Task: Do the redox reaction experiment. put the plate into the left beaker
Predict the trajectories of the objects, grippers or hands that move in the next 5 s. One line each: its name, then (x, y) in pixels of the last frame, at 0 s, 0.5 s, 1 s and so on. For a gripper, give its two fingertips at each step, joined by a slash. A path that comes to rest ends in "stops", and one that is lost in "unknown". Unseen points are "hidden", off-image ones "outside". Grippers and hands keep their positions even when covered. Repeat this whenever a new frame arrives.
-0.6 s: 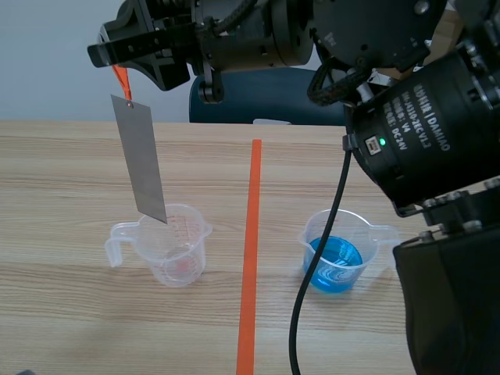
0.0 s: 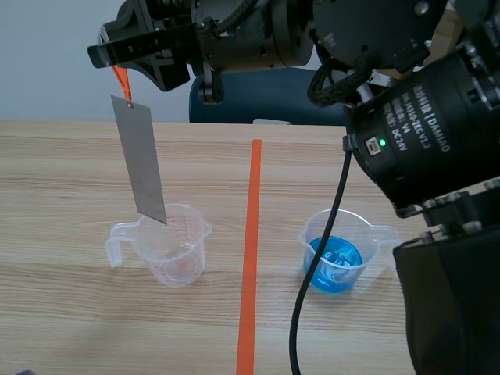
metal plate with orange tab: (138, 156) (142, 162) (147, 168) (150, 172) (151, 168) (151, 165) (151, 171) (154, 191) (157, 211) (169, 212) (166, 215)
robot's right gripper: (113, 43)/(114, 43) (113, 43)/(114, 43) (114, 55)/(115, 55) (122, 69)/(124, 68) (129, 61)/(130, 61) (127, 57)/(128, 56) (132, 58)/(133, 58) (145, 100)/(147, 100) (138, 134)/(140, 133) (151, 143)/(152, 143) (151, 146)/(152, 146)

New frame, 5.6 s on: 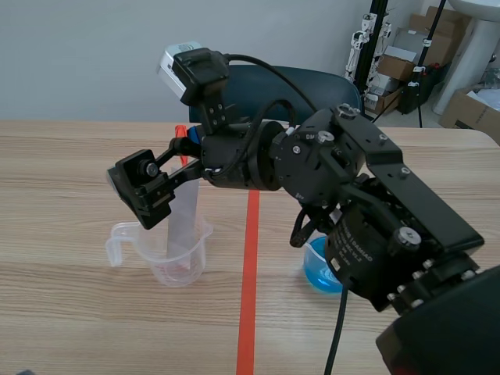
robot's right gripper: (118, 171)/(182, 142) (118, 171)/(182, 142) (109, 140)/(177, 108) (110, 136)/(179, 101) stops

